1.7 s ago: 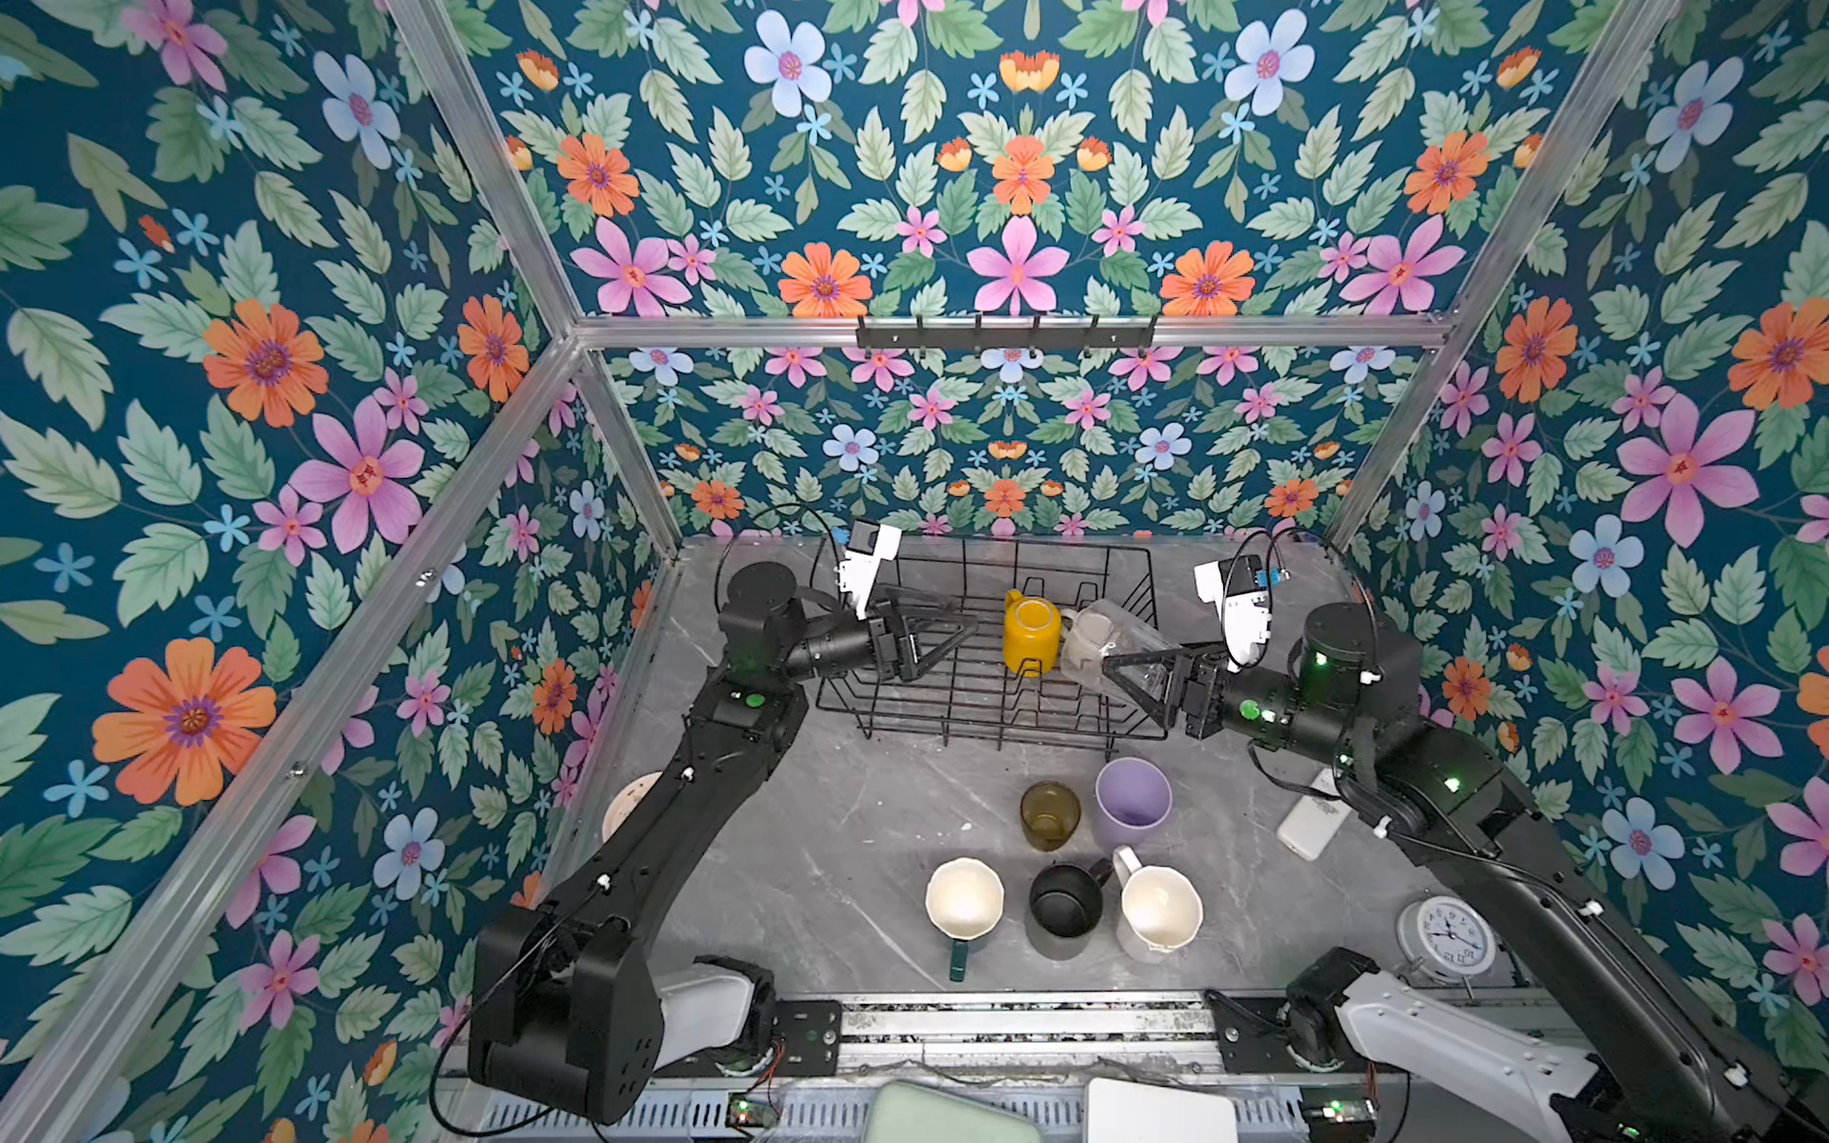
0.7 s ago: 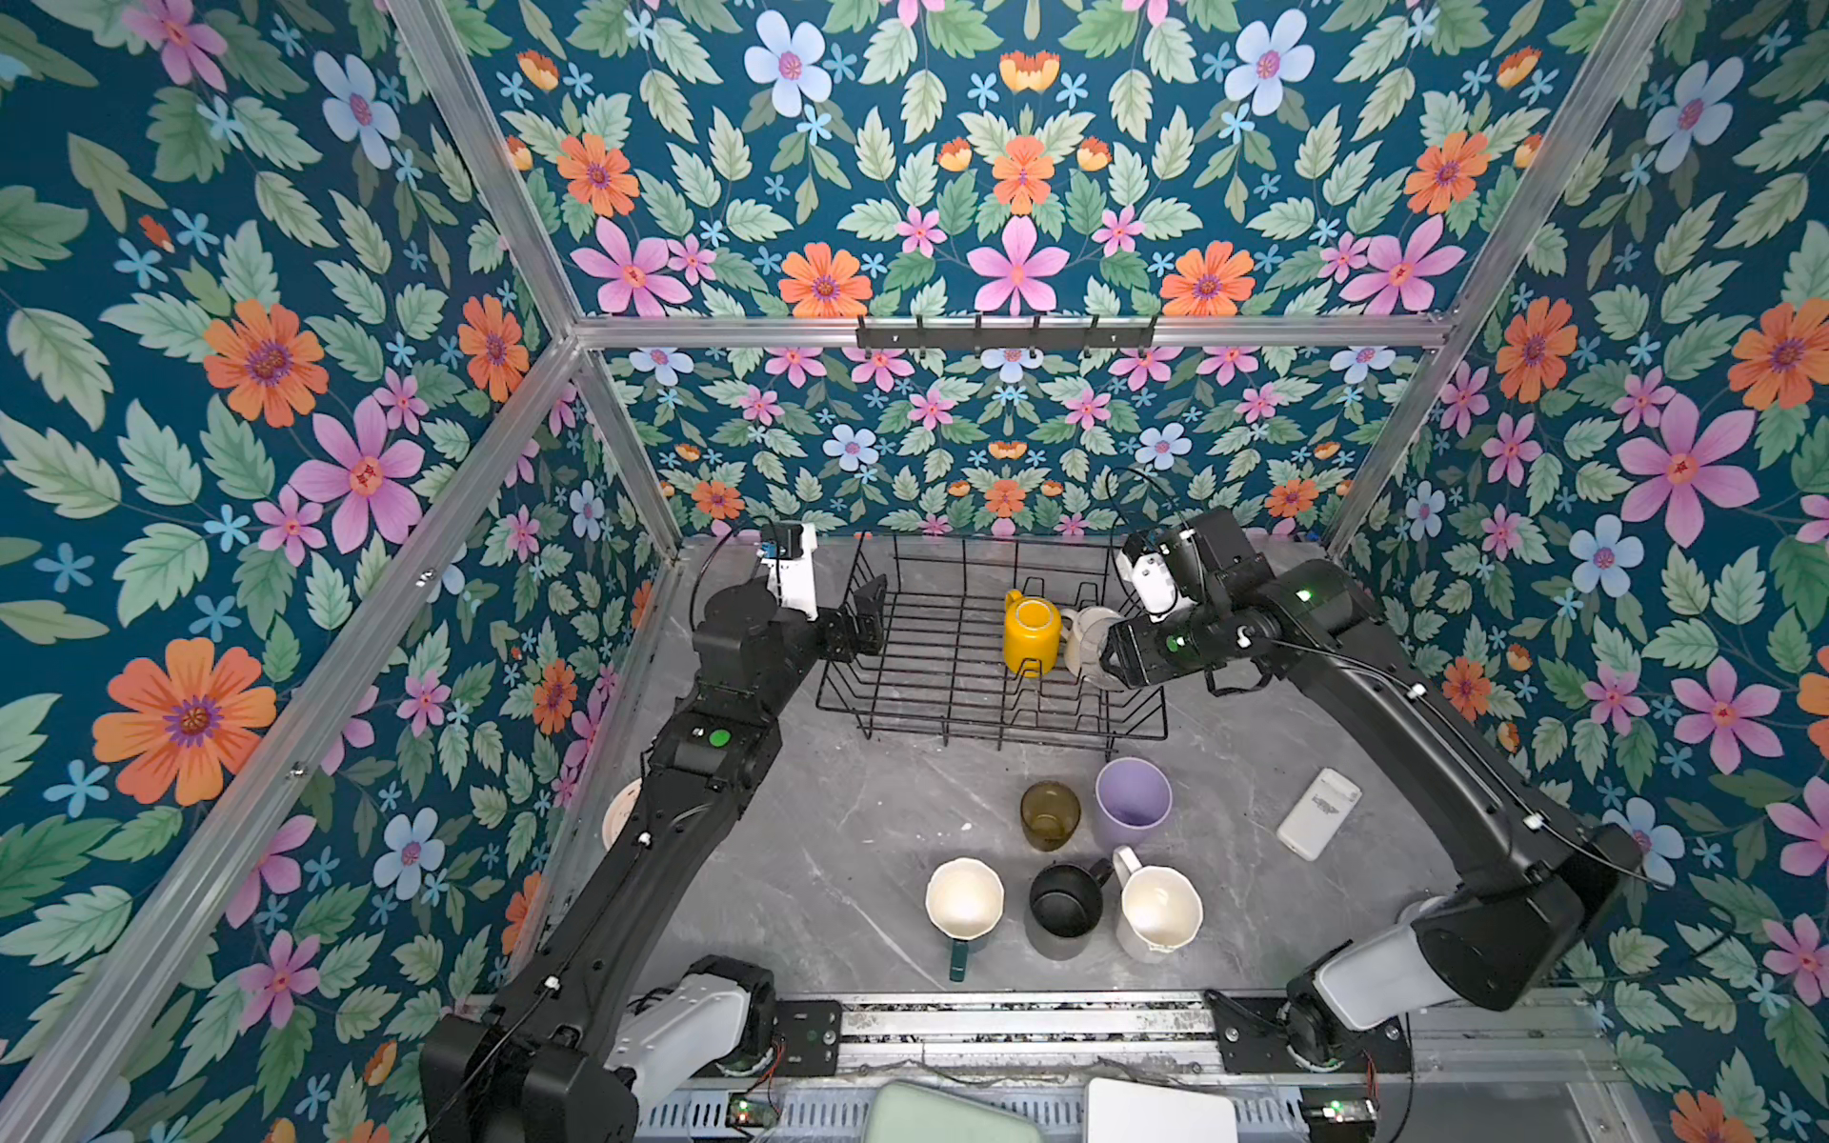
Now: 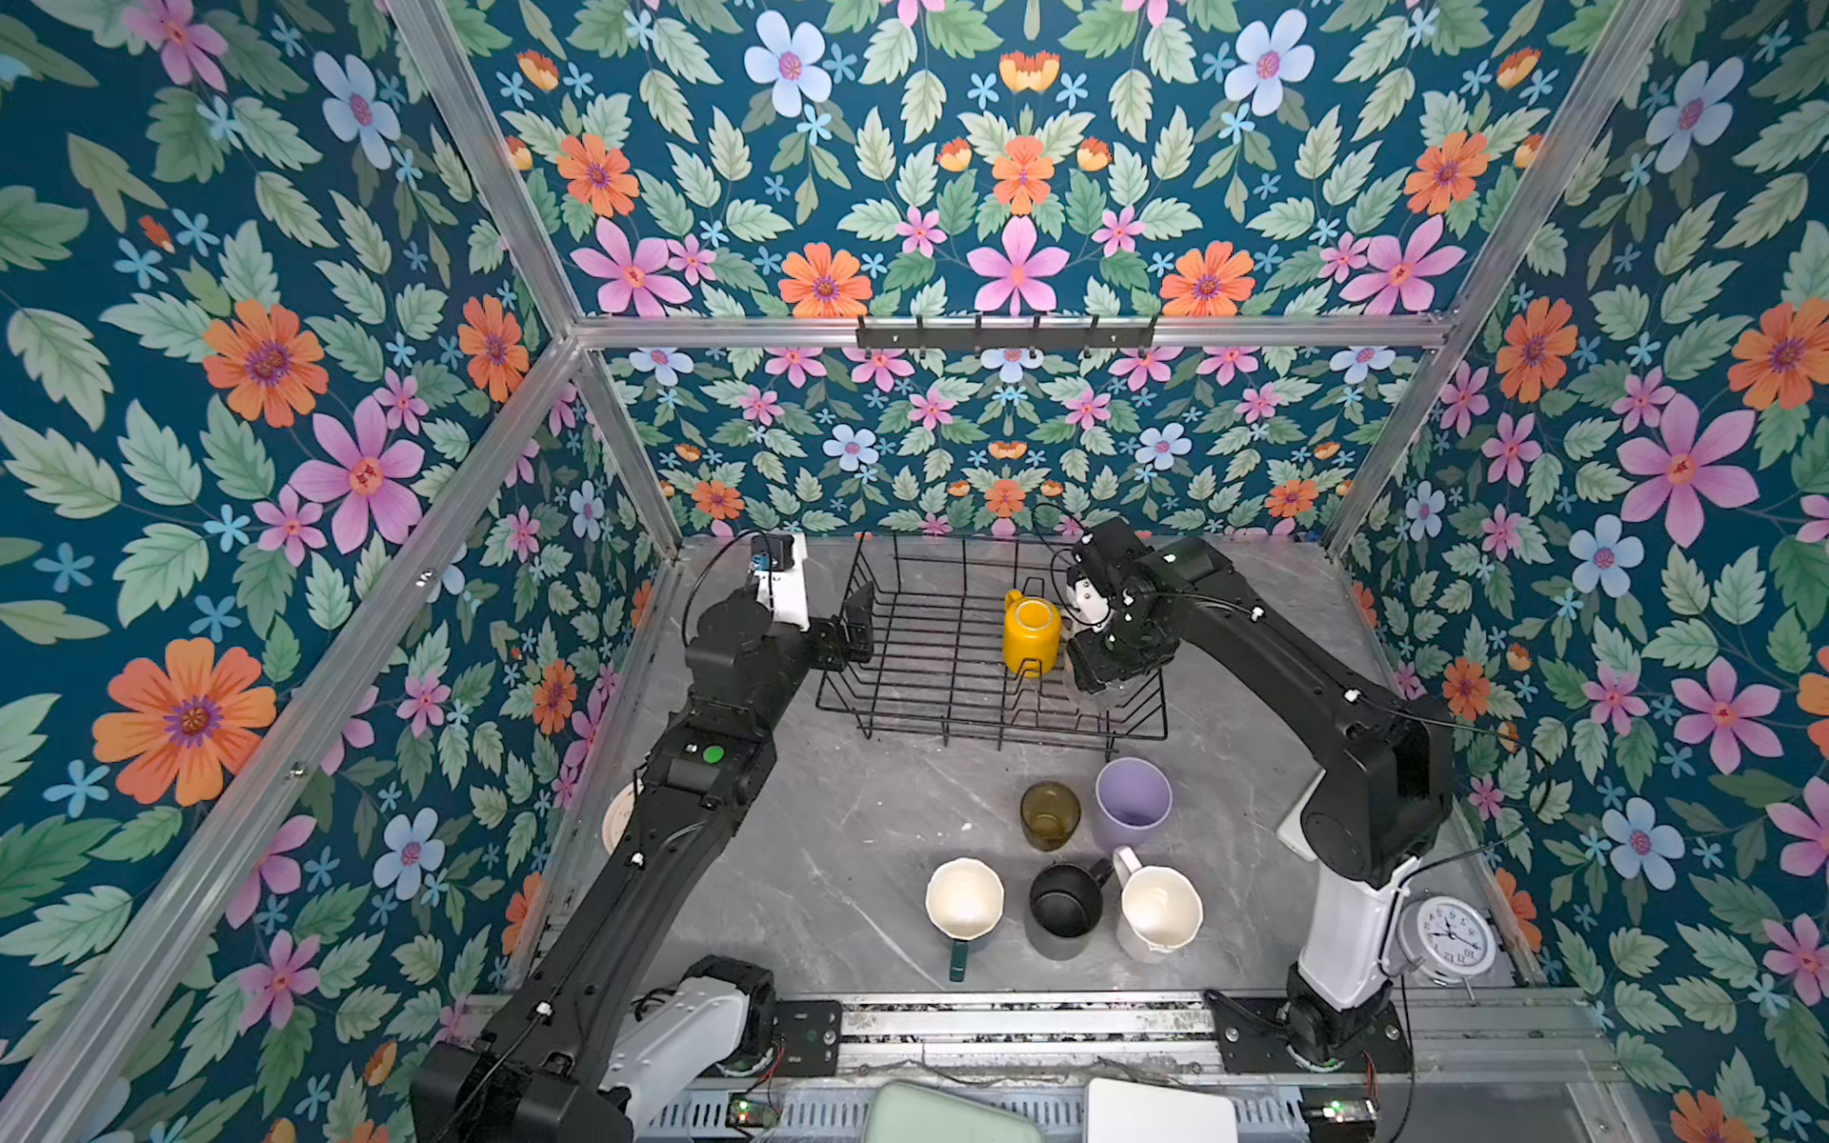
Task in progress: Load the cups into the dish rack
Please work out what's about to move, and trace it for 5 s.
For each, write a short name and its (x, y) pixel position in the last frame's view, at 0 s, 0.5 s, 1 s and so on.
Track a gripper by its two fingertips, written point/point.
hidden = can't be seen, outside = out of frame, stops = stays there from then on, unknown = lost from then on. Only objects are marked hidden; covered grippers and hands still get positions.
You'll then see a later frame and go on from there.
robot's left gripper: (791, 578)/(871, 586) (790, 579)/(870, 587) (790, 582)/(870, 590) (789, 582)/(869, 590) (787, 582)/(868, 589) (786, 582)/(867, 589) (787, 583)/(867, 590) (796, 629)/(871, 633) (828, 724)/(891, 726) (888, 784)/(948, 800) (887, 845)/(942, 866)
robot's right gripper: (1084, 683)/(1128, 666) (1077, 694)/(1118, 676) (1075, 699)/(1115, 682) (1070, 702)/(1119, 682) (1076, 697)/(1122, 680) (1091, 682)/(1117, 673) (1099, 685)/(1143, 673) (1118, 698)/(1187, 691) stops

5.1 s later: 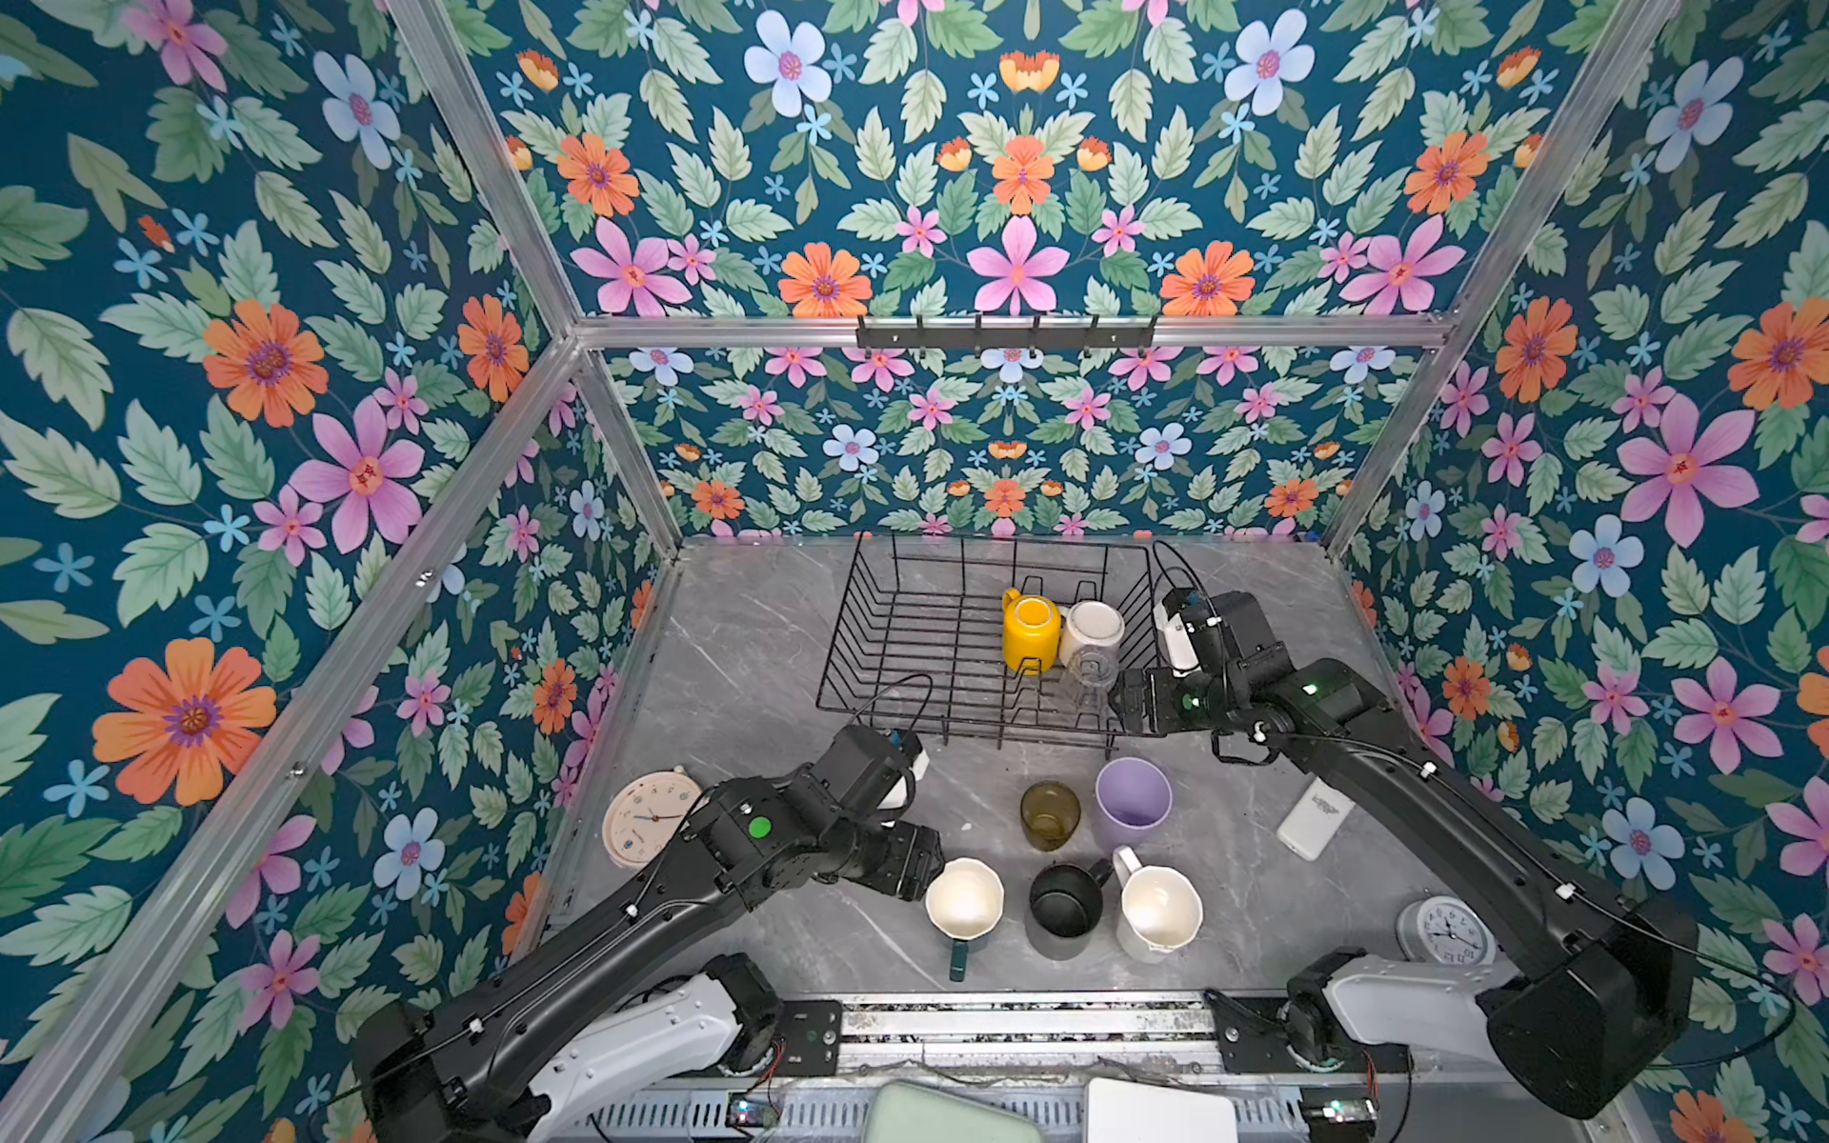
green mug with cream interior: (963, 909) (963, 909) (963, 909) (964, 907) (969, 901) (949, 848) (938, 755) (953, 714) (980, 704) stops
robot's left gripper: (890, 851)/(945, 871) (901, 871)/(950, 893) (912, 878)/(952, 895) (934, 877)/(954, 886) (939, 879)/(944, 882) (915, 822)/(921, 824) (892, 726)/(897, 727) (913, 692)/(917, 694) (935, 671)/(937, 673) (944, 677)/(945, 680) (947, 682)/(948, 684)
robot's right gripper: (1112, 699)/(1183, 695) (1111, 702)/(1182, 698) (1110, 704)/(1180, 700) (1111, 707)/(1181, 703) (1111, 708)/(1181, 703) (1109, 705)/(1179, 700) (1094, 699)/(1153, 692) (1067, 698)/(1103, 695) (1049, 696)/(1064, 692) (1035, 695)/(1037, 690) (1009, 707)/(1009, 698)

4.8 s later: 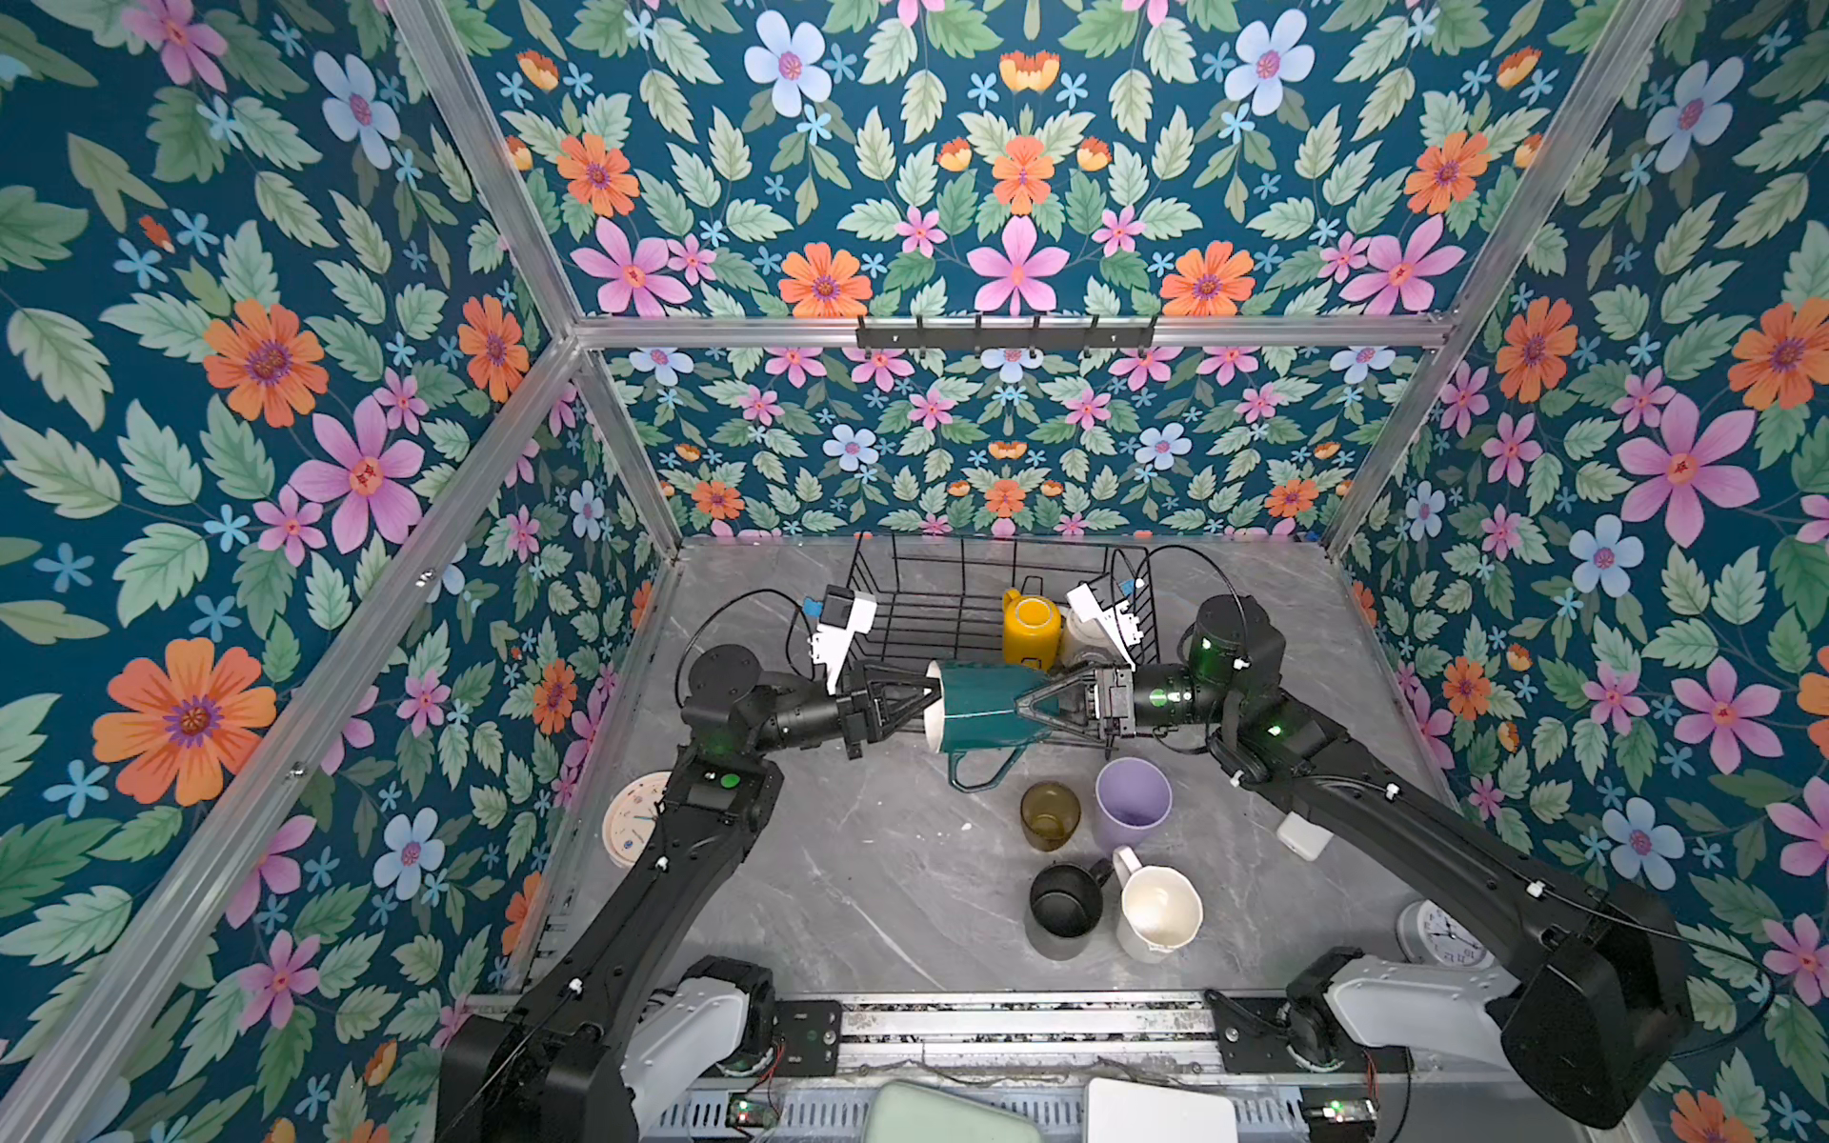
green mug with cream interior: (989, 714) (987, 716) (986, 717) (983, 720) (986, 723) (986, 717) (984, 711) (990, 705) (1006, 700) (1034, 686) (1062, 670)
robot's left gripper: (945, 681)/(946, 684) (948, 682)/(949, 685) (949, 681)/(949, 683) (950, 677)/(950, 680) (951, 681)/(950, 684) (947, 674)/(947, 676) (946, 670)/(946, 672) (946, 668)/(947, 670) (943, 658)/(947, 667) (900, 627)/(939, 650) (801, 601)/(875, 602)
robot's right gripper: (1018, 702)/(1019, 694) (1000, 709)/(1000, 697) (997, 713)/(993, 700) (993, 725)/(987, 707) (991, 727)/(984, 704) (991, 719)/(985, 696) (987, 709)/(983, 691) (990, 699)/(990, 684) (1002, 693)/(1011, 689) (1037, 665)/(1056, 669) (1056, 652)/(1100, 667)

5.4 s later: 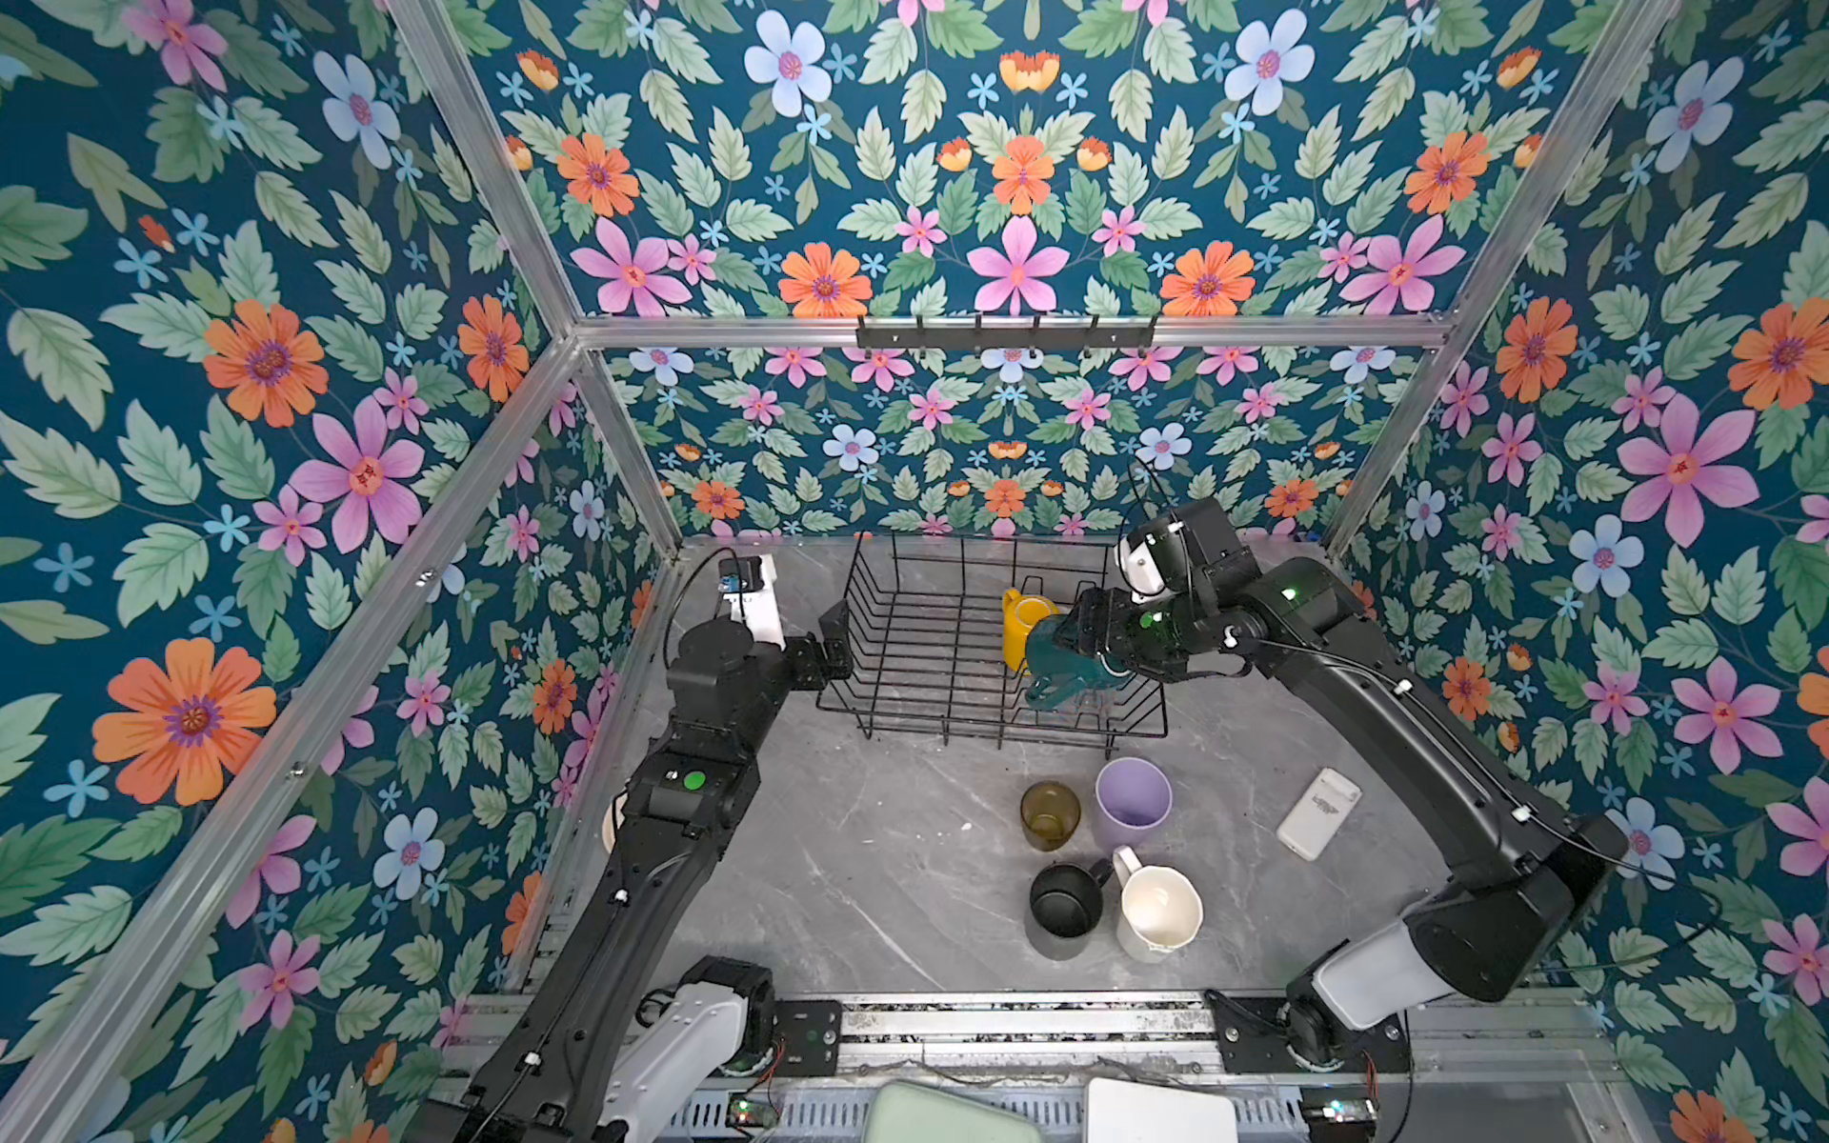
green mug with cream interior: (1069, 663) (1057, 662) (1047, 660) (1039, 663) (1034, 672) stops
robot's right gripper: (1057, 637)/(1111, 655) (1043, 638)/(1099, 657) (1030, 639)/(1086, 657) (1017, 639)/(1072, 658) (1014, 655)/(1068, 671) (1006, 667)/(1059, 681) (1006, 670)/(1059, 683) (1000, 673)/(1061, 686) (994, 668)/(1061, 684) (997, 648)/(1065, 666) (1010, 638)/(1081, 635)

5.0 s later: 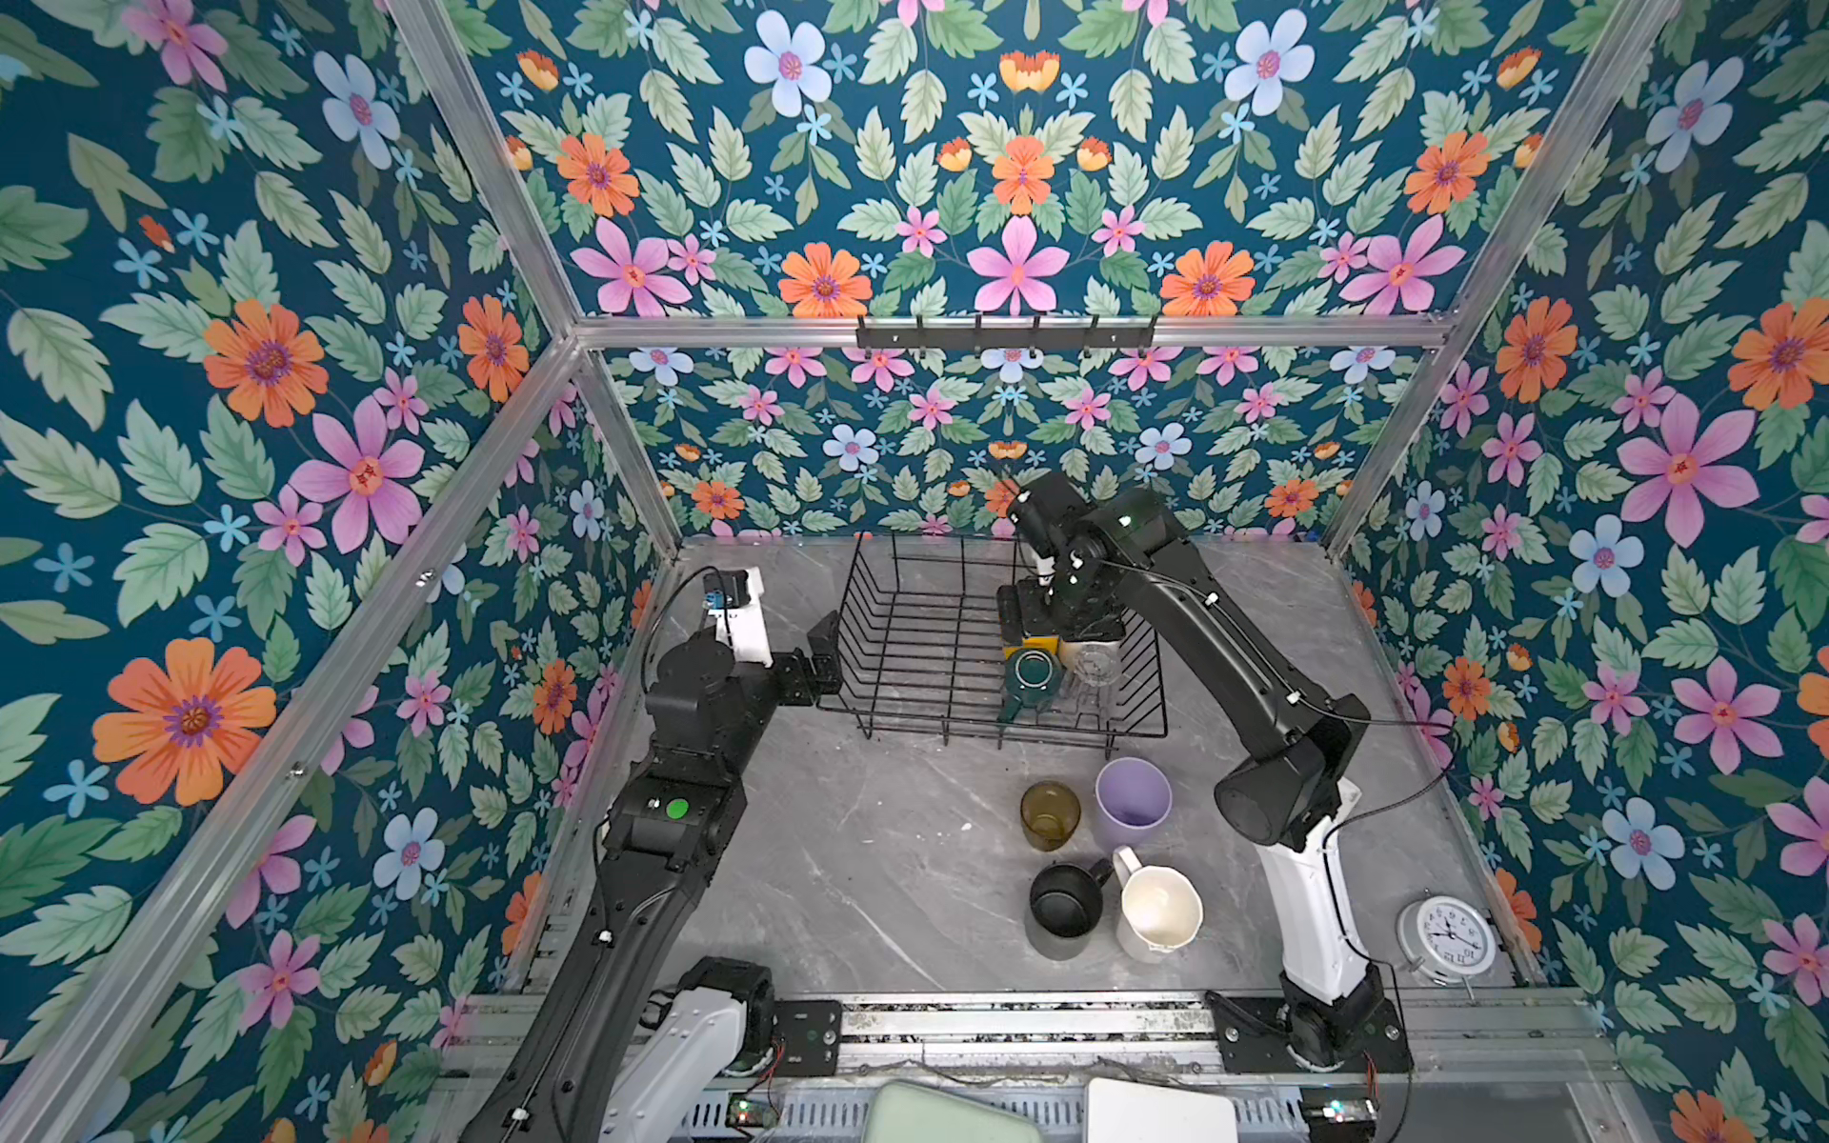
robot's right gripper: (1010, 638)/(1081, 635) (1015, 680)/(1076, 643) (1005, 689)/(1058, 647) (1018, 693)/(1066, 659) (1020, 697)/(1063, 668) (1028, 687)/(1056, 668) (1071, 648)/(1108, 637) (1139, 696)/(1177, 697) (1152, 706)/(1175, 708) (1162, 699)/(1170, 700) (1161, 685)/(1183, 686)

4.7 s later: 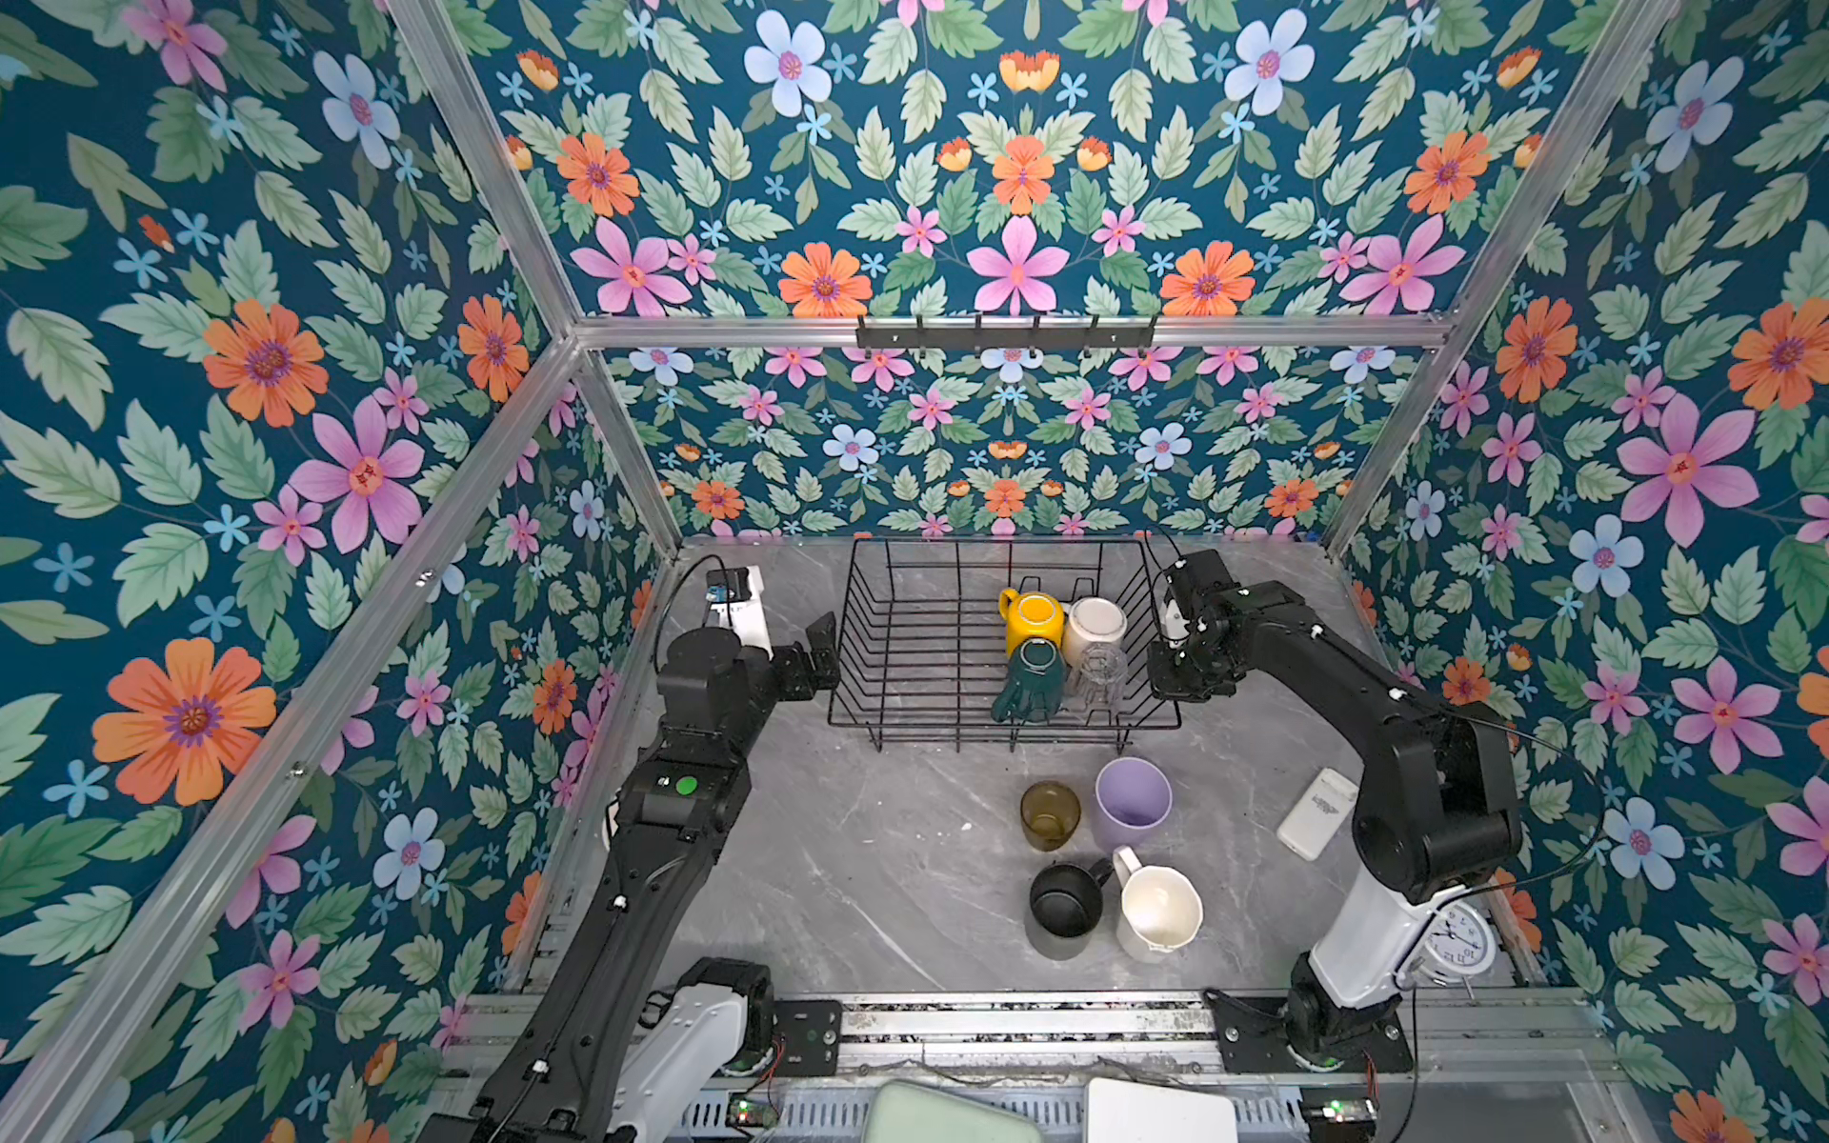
lilac plastic cup: (1132, 800) (1132, 800) (1132, 800) (1132, 800) (1146, 779) (1161, 757) (1145, 723) (1086, 670) (1027, 636) (989, 634) (986, 637)
robot's left gripper: (752, 622)/(831, 618) (752, 622)/(831, 618) (751, 621)/(831, 616) (753, 622)/(831, 616) (754, 622)/(832, 617) (753, 623)/(831, 617) (770, 620)/(846, 621) (870, 613)/(914, 650) (912, 618)/(914, 670) stops
robot's right gripper: (1162, 695)/(1170, 695) (1164, 664)/(1202, 666) (1172, 740)/(1212, 744) (1156, 788)/(1196, 793) (1159, 794)/(1177, 796) (1187, 782)/(1190, 783) (1207, 721)/(1210, 722) (1139, 670)/(1140, 671) (1083, 627)/(1083, 629) (1045, 632)/(1045, 633) (1043, 632)/(1044, 633)

